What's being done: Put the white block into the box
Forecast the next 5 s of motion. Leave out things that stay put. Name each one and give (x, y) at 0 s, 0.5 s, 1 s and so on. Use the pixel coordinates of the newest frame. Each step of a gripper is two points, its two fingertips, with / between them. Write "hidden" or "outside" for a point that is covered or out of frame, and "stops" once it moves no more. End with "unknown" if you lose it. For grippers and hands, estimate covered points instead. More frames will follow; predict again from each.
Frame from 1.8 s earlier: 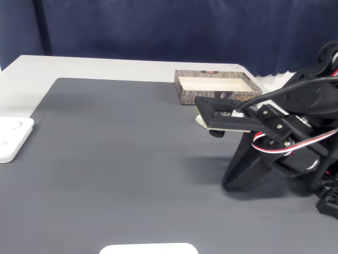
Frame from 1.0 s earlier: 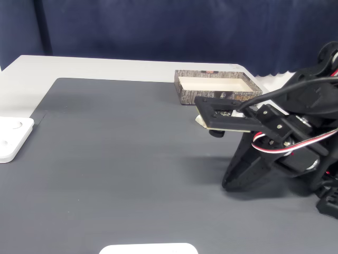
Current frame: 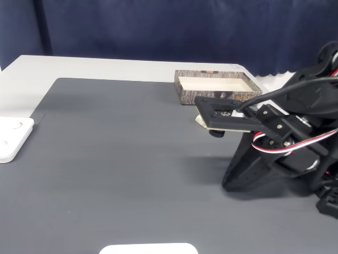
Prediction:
gripper: (250, 198)/(250, 198) (250, 197)/(249, 197) (238, 163)/(238, 162) (240, 129)/(240, 129) (234, 120)/(234, 120) (216, 111)/(216, 110) (214, 110)/(214, 110) (215, 111)/(215, 111) (214, 112)/(224, 109) (210, 110)/(227, 105) (207, 113)/(224, 108)

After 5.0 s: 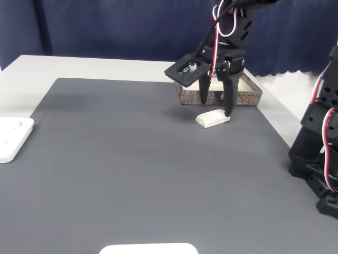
white block: (213, 118) (213, 118) (213, 118) (210, 118) (213, 118) (221, 91) (222, 73) (217, 72) (214, 76) (213, 81) (215, 86)
gripper: (207, 113)/(224, 108) (204, 117)/(221, 111) (205, 123)/(220, 117) (205, 124)/(215, 119) (210, 127)/(216, 124) (221, 100)/(226, 97) (222, 67)/(229, 66) (210, 76)/(215, 73) (209, 81)/(215, 80) (205, 87)/(211, 86) (208, 92)/(215, 90)

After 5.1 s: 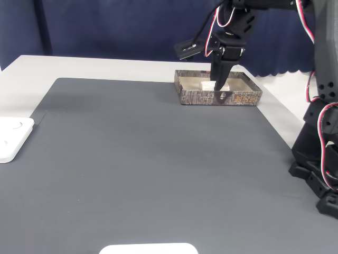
gripper: (208, 92)/(214, 90) (208, 91)/(214, 90) (208, 91)/(216, 90) (207, 88)/(219, 85) (207, 62)/(221, 58) (219, 50)/(232, 44) (220, 52)/(230, 46) (215, 66)/(213, 64) (241, 121)/(241, 120) (259, 172)/(258, 171) (250, 187)/(250, 187)

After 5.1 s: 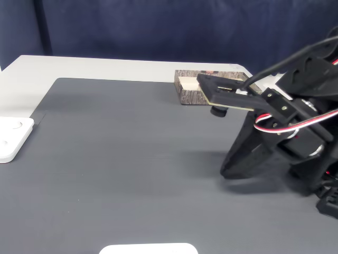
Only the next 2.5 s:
gripper: (248, 187)/(248, 186) (237, 189)/(237, 189) (245, 193)/(245, 193) stops

